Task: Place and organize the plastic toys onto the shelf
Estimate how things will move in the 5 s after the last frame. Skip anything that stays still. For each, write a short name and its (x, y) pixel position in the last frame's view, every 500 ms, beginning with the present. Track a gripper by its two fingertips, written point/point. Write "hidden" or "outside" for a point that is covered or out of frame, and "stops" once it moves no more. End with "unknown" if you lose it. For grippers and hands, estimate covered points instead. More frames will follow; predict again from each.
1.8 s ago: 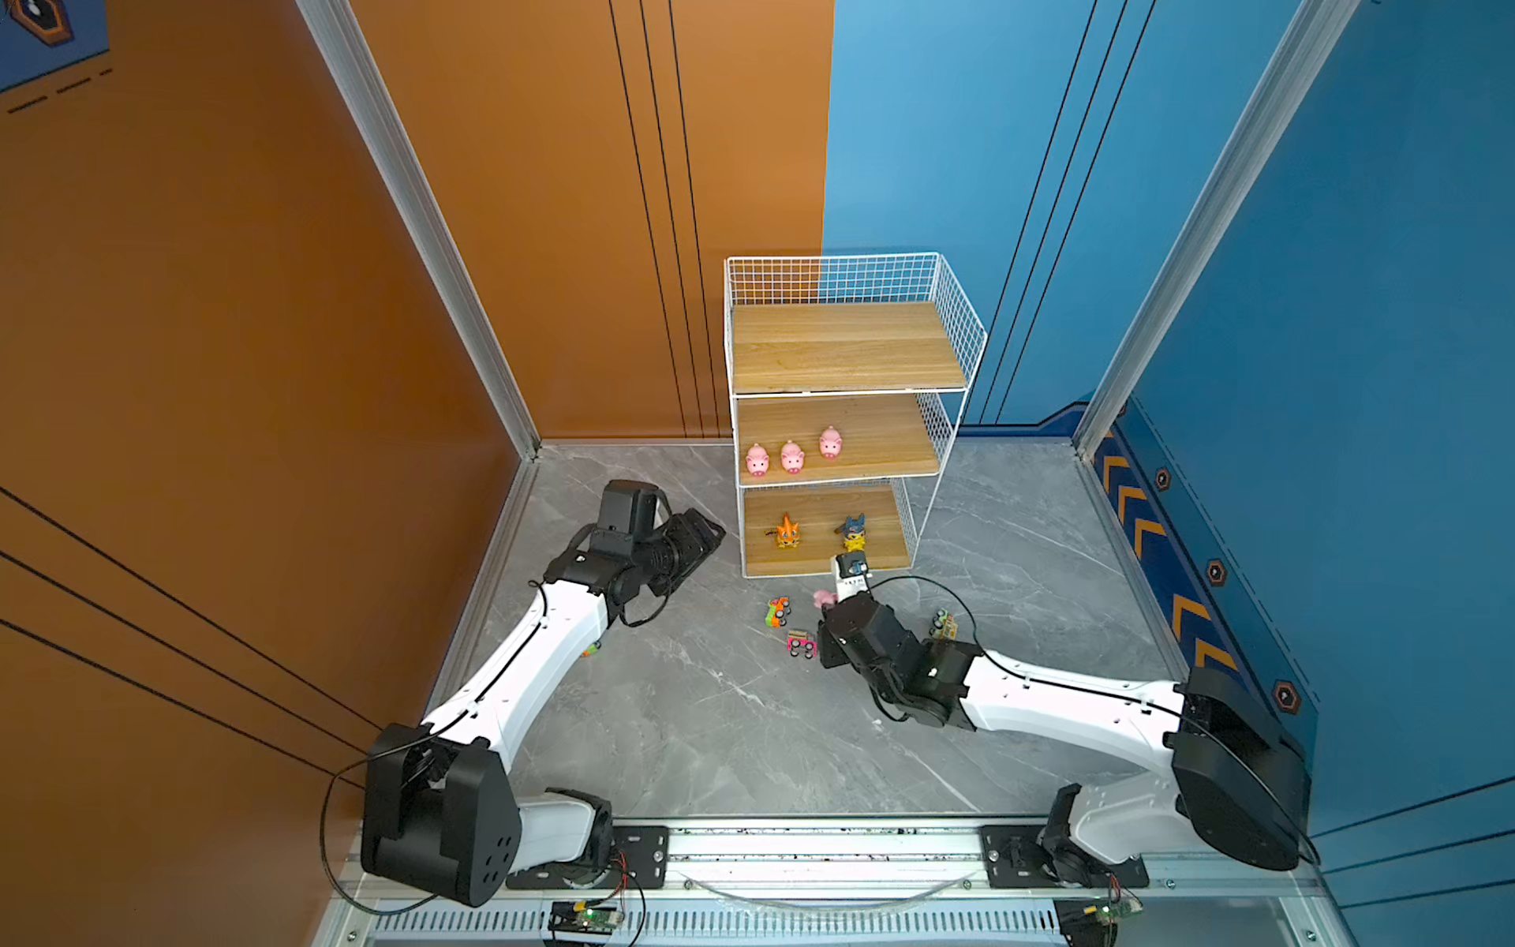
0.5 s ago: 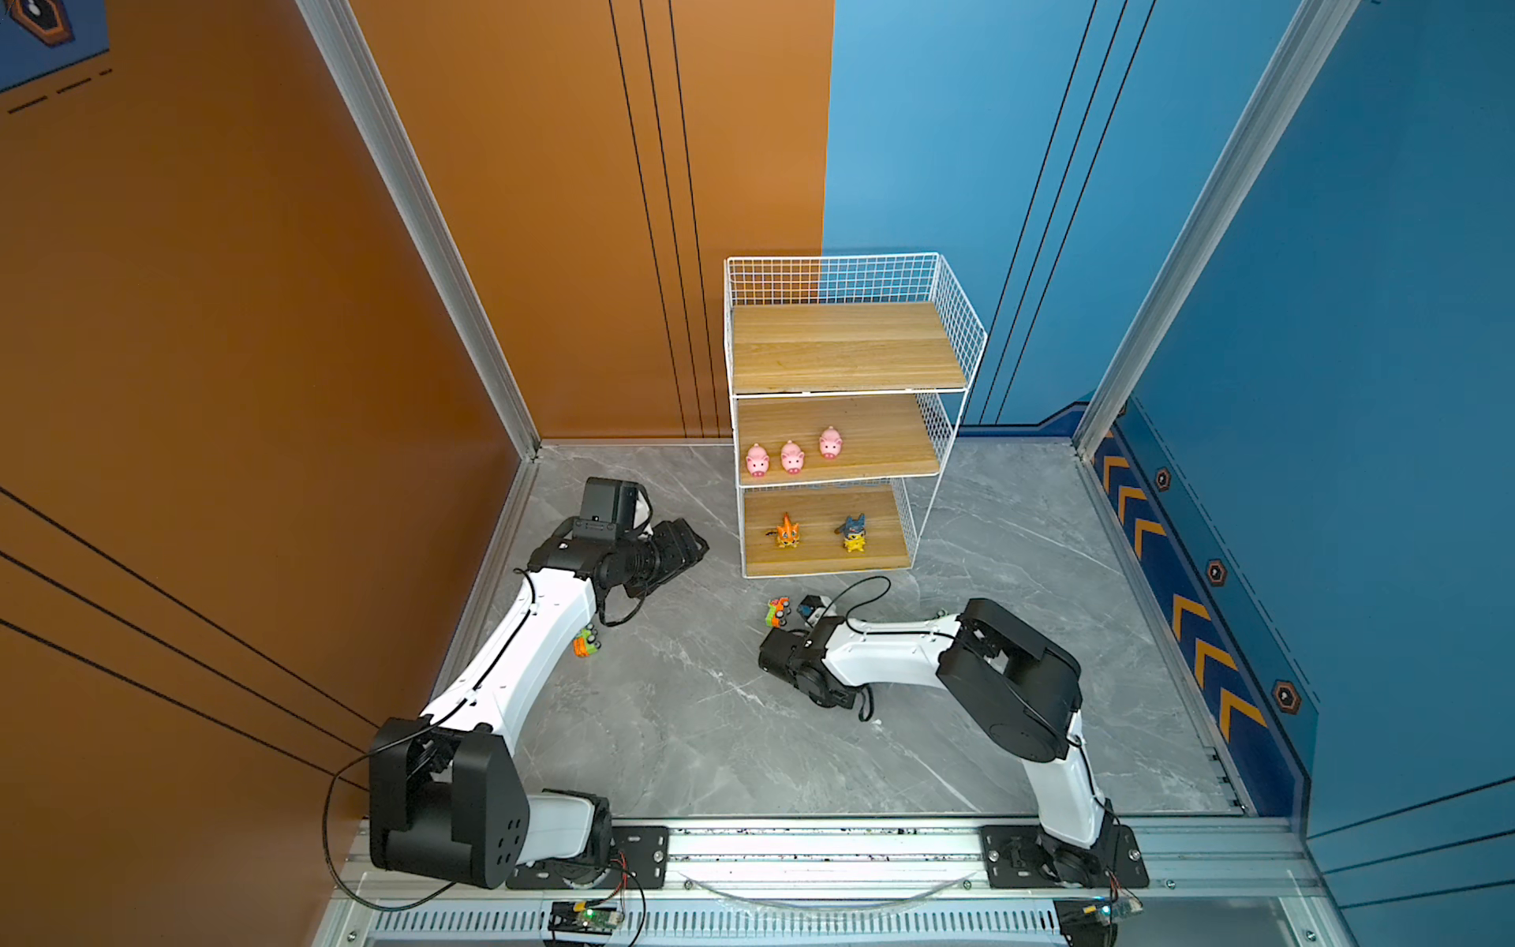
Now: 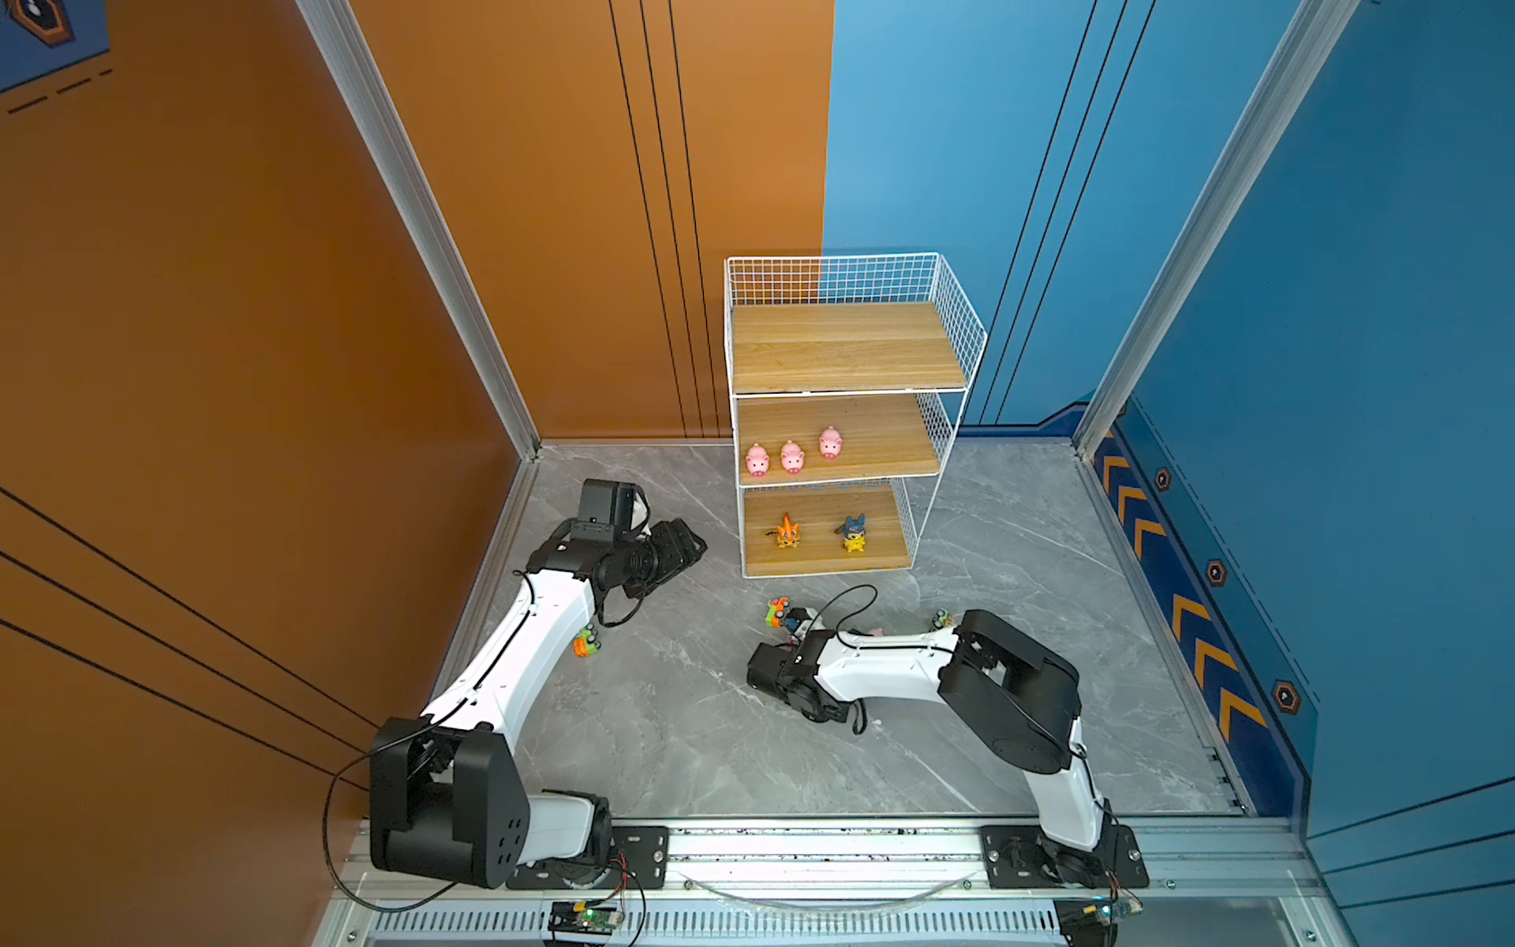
right gripper: (750, 668)/(765, 646) (783, 657)/(800, 634) (793, 657)/(811, 633) (782, 660)/(799, 632) (788, 643)/(807, 619) (812, 628)/(831, 610) (824, 627)/(843, 615) (834, 629)/(853, 623) stops

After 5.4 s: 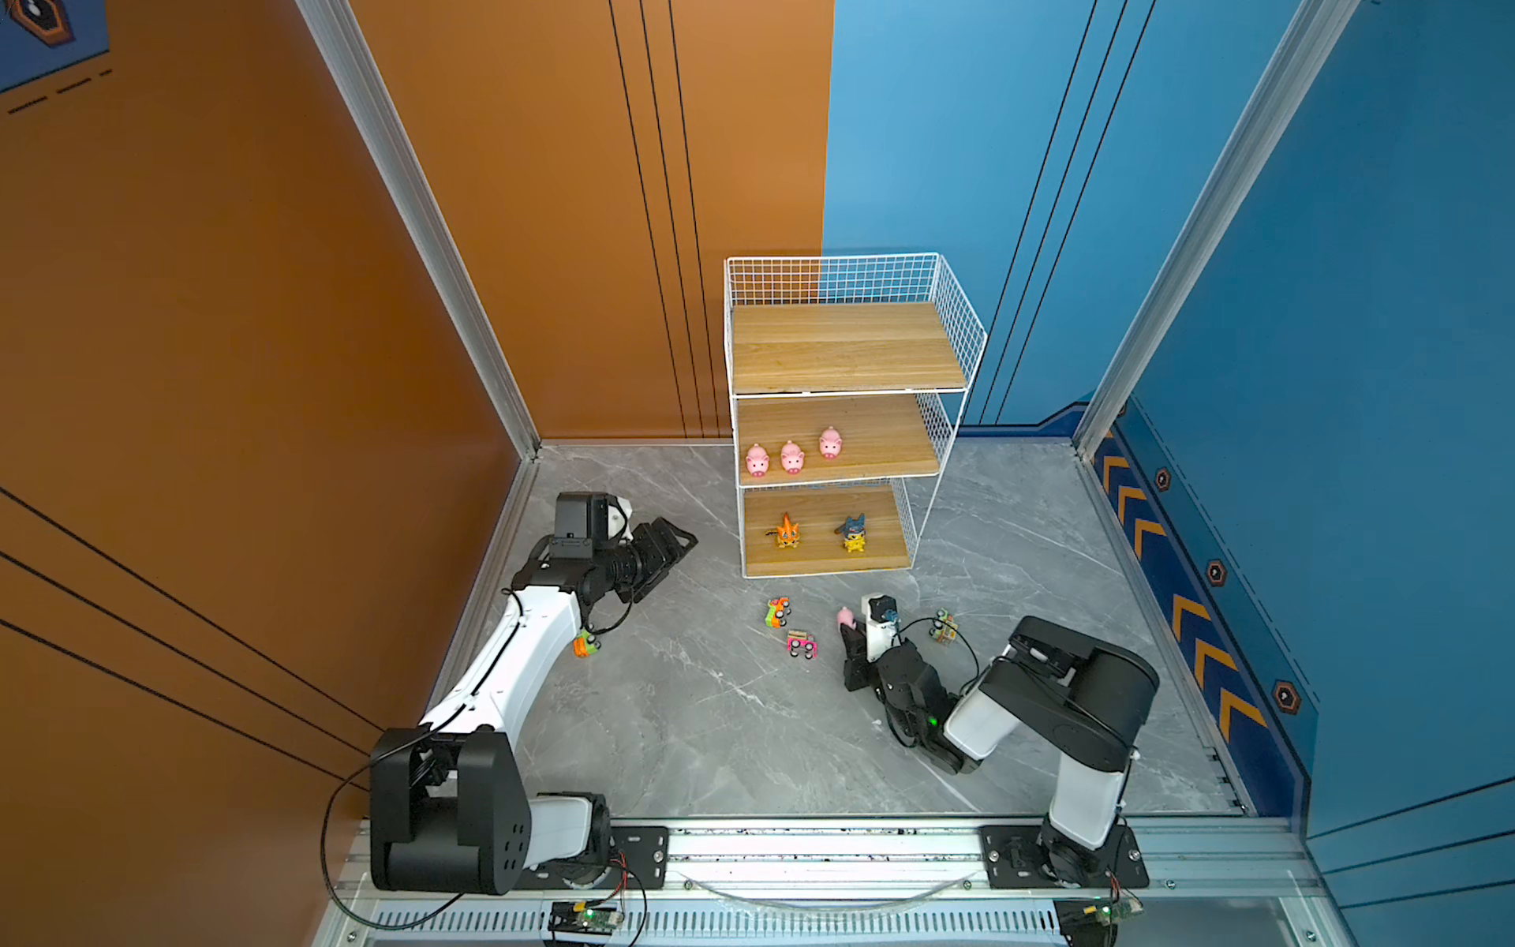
pink pig toy: (845, 618) (850, 573) (859, 519) (868, 464) (872, 441) stops
left gripper: (696, 540)/(665, 518) (696, 540)/(665, 518) (696, 540)/(664, 518) (696, 540)/(663, 518) (694, 539)/(661, 518) (692, 538)/(659, 516) (689, 537)/(656, 516) (687, 537)/(654, 516) (686, 541)/(653, 519) (703, 562)/(677, 535) (693, 581)/(682, 545)
right gripper: (840, 625)/(855, 620) (843, 580)/(859, 578) (852, 527)/(868, 523) (860, 473)/(877, 469) (864, 451)/(881, 447) (864, 448)/(883, 445) (866, 455)/(891, 454) (868, 465)/(902, 464) (875, 560)/(908, 562) (847, 630)/(874, 623) (810, 639)/(834, 630)

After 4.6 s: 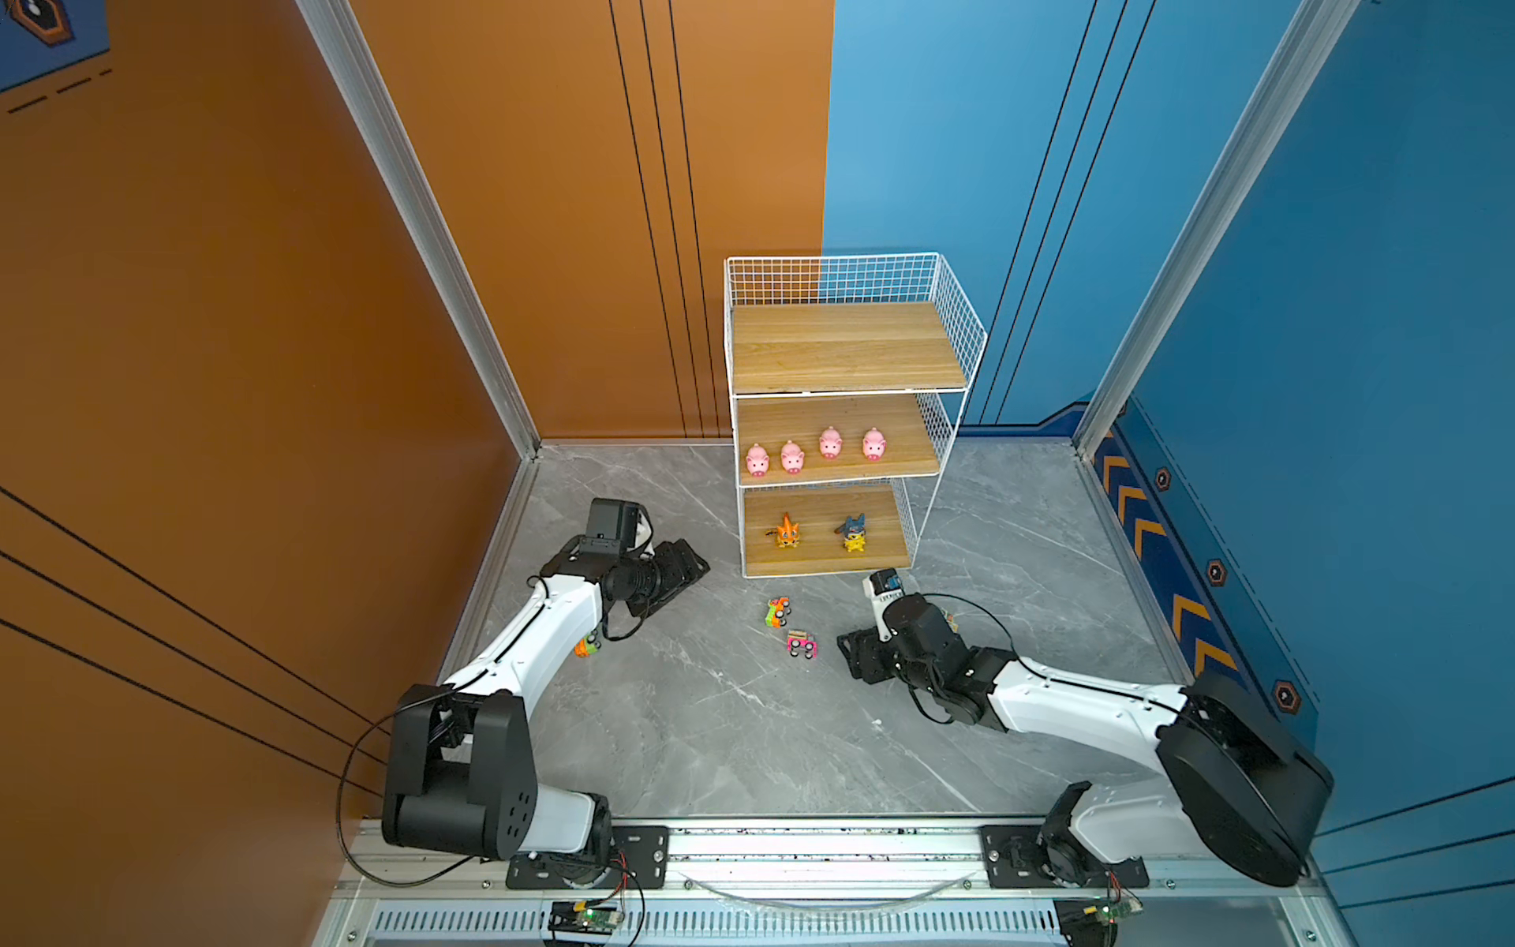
pink and green toy truck: (802, 644) (800, 644) (791, 649) (785, 653) (780, 657) (774, 661) hidden hidden (765, 658) (751, 646) (745, 636)
left gripper: (708, 568)/(684, 540) (689, 585)/(682, 547) (679, 604)/(672, 566) (716, 621)/(704, 594) (752, 638)/(735, 623) (788, 656)/(767, 651) (795, 665)/(770, 659) (797, 669)/(769, 663) (776, 659)/(759, 652) (753, 649)/(754, 632) (741, 641)/(751, 618)
right gripper: (838, 639)/(864, 630) (802, 639)/(826, 630) (788, 651)/(810, 637) (804, 650)/(829, 638) (820, 649)/(847, 638) (836, 649)/(866, 639) (854, 653)/(886, 643) (868, 657)/(901, 648) (842, 670)/(874, 657) (793, 670)/(824, 656) (762, 658)/(791, 647)

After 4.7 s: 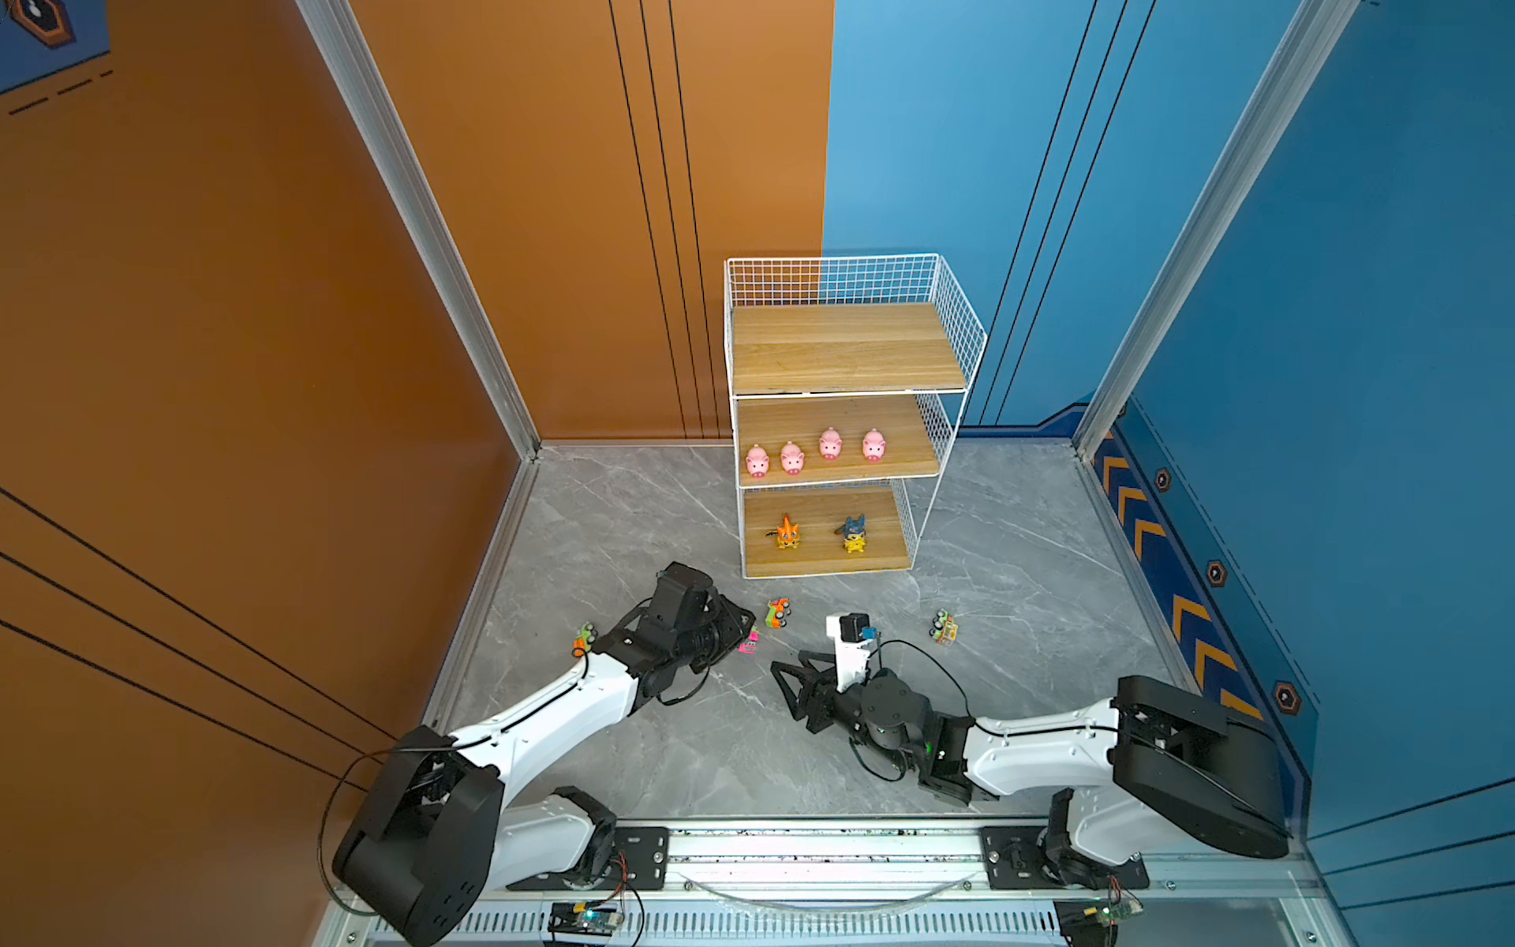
pink and green toy truck: (746, 639) (744, 634) (742, 628) (742, 623) (740, 639) (734, 673) (729, 687) (728, 689) (729, 683) (734, 644) (814, 455)
left gripper: (743, 644)/(753, 620) (740, 639)/(749, 616) (736, 635)/(745, 611) (734, 629)/(743, 605) (725, 614)/(721, 590) (706, 584)/(683, 559) (689, 554)/(675, 518) (685, 563)/(670, 527) stops
right gripper: (772, 665)/(802, 653) (755, 653)/(783, 643) (739, 642)/(764, 632) (730, 632)/(753, 622) (730, 647)/(750, 638) (725, 683)/(744, 673) (720, 696)/(739, 687) (716, 702)/(737, 691) (717, 692)/(739, 683) (722, 656)/(743, 646) (798, 466)/(826, 459)

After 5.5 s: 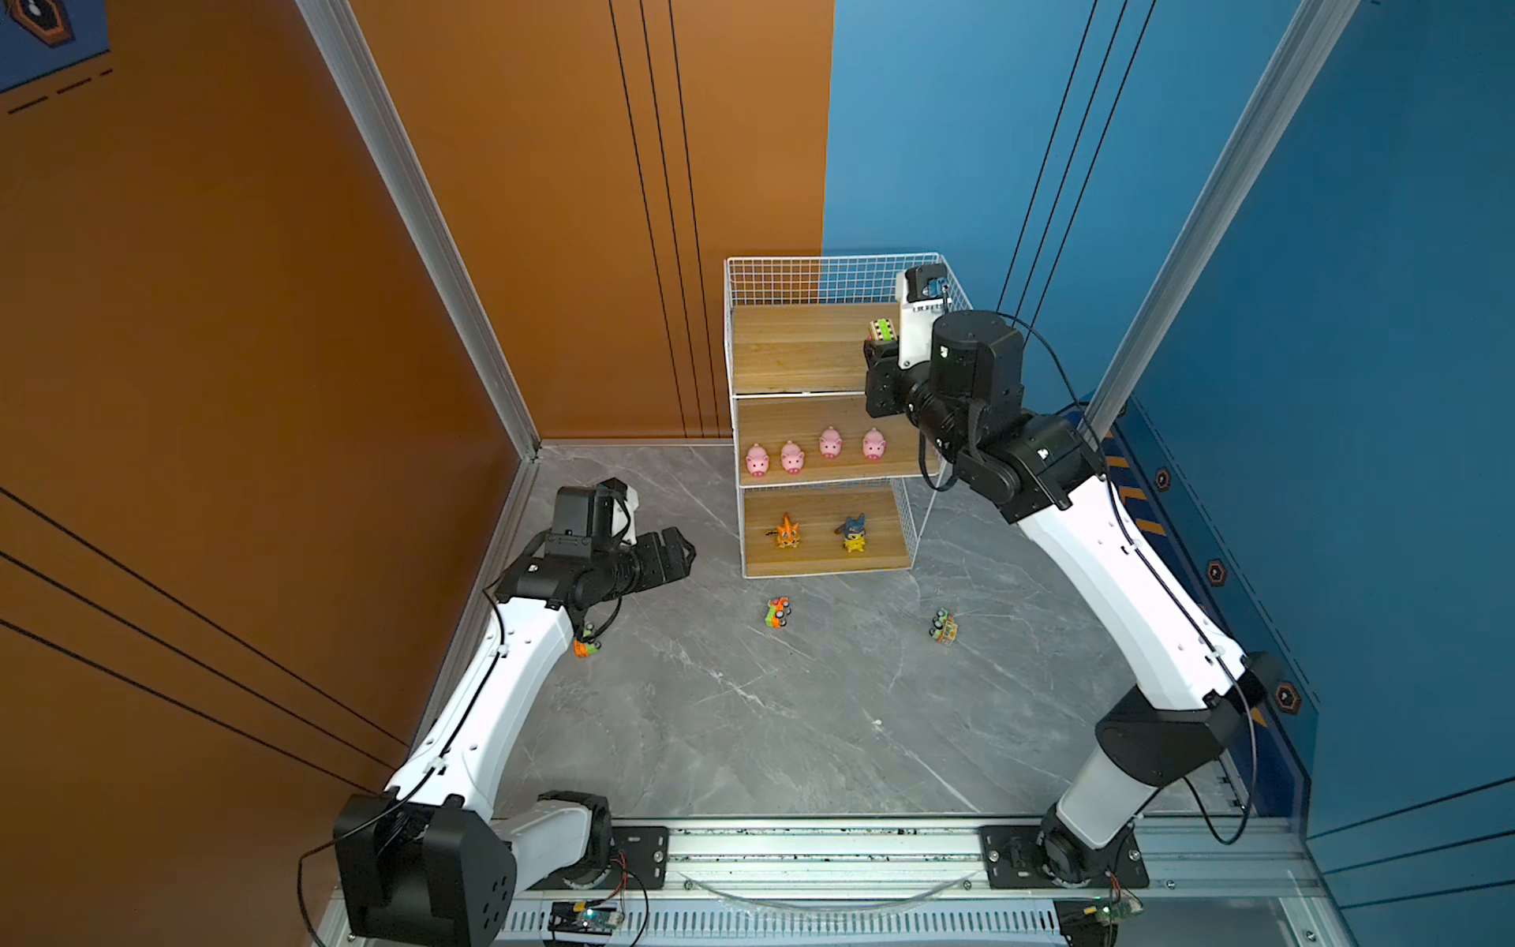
pink and green toy truck: (883, 331) (898, 330) (907, 329) hidden hidden hidden hidden (911, 348) stops
right gripper: (869, 343)/(895, 339) (884, 342)/(910, 337) (893, 341)/(920, 337) (893, 339)/(924, 337) (892, 352)/(930, 350) (913, 455)/(941, 443) (935, 557)/(952, 536) (948, 638)/(958, 611) (929, 633)/(942, 612) (911, 630)/(928, 619) (884, 640)/(904, 637)

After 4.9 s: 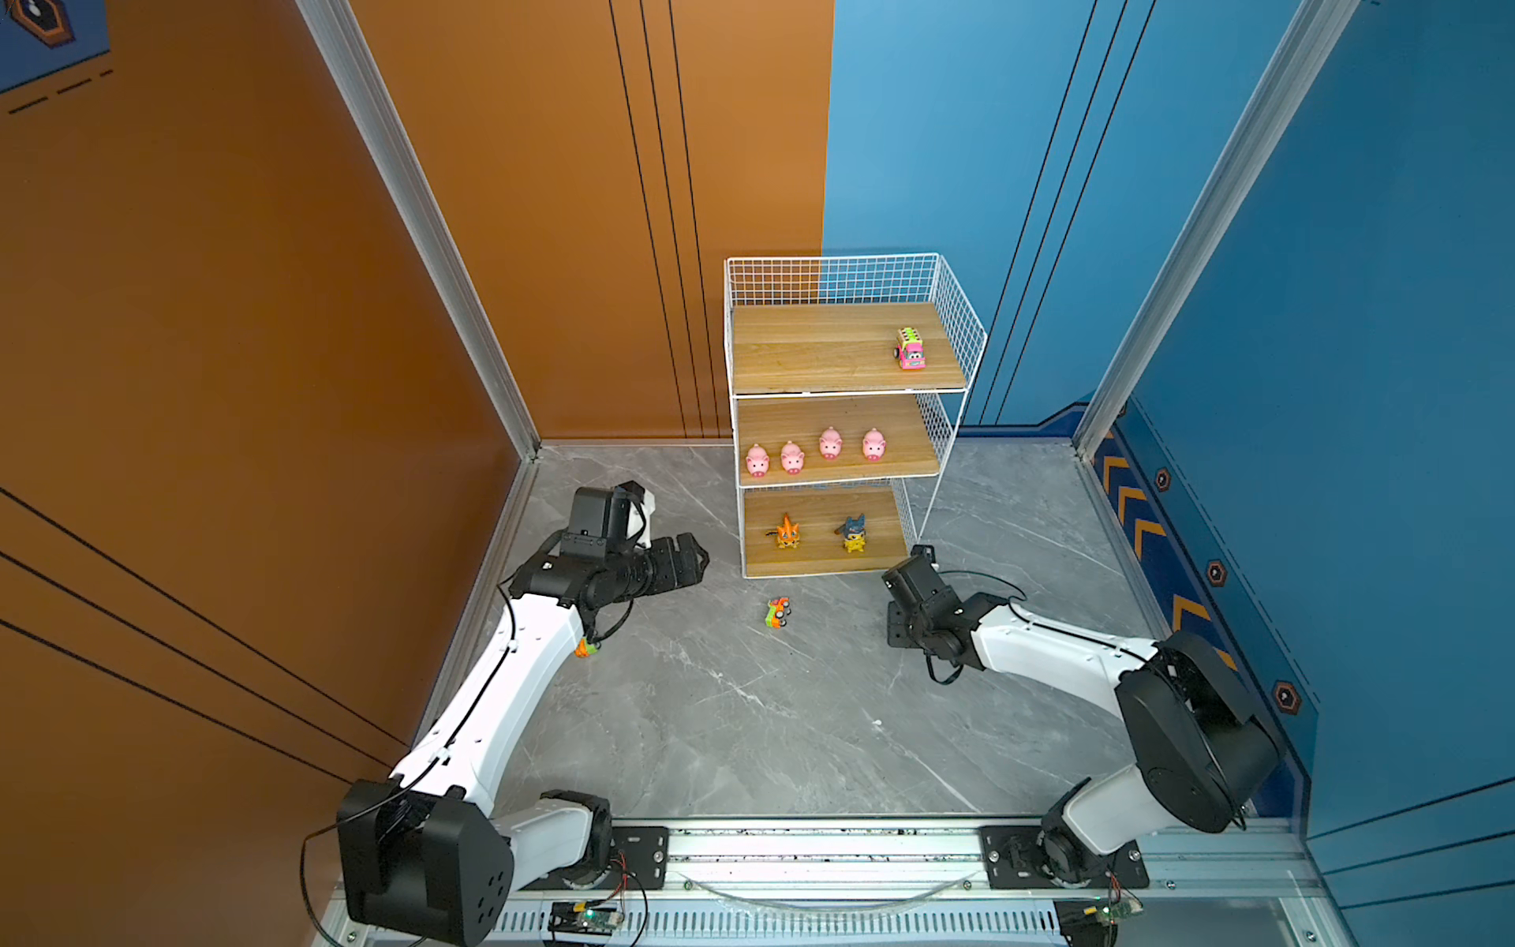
right gripper: (890, 639)/(909, 634) (882, 644)/(897, 627) (883, 646)/(891, 616) (869, 649)/(874, 618) (840, 652)/(837, 620) (850, 648)/(844, 613) (886, 648)/(875, 612) (892, 658)/(868, 628) (896, 666)/(864, 646) (896, 654)/(863, 639) (898, 648)/(865, 634)

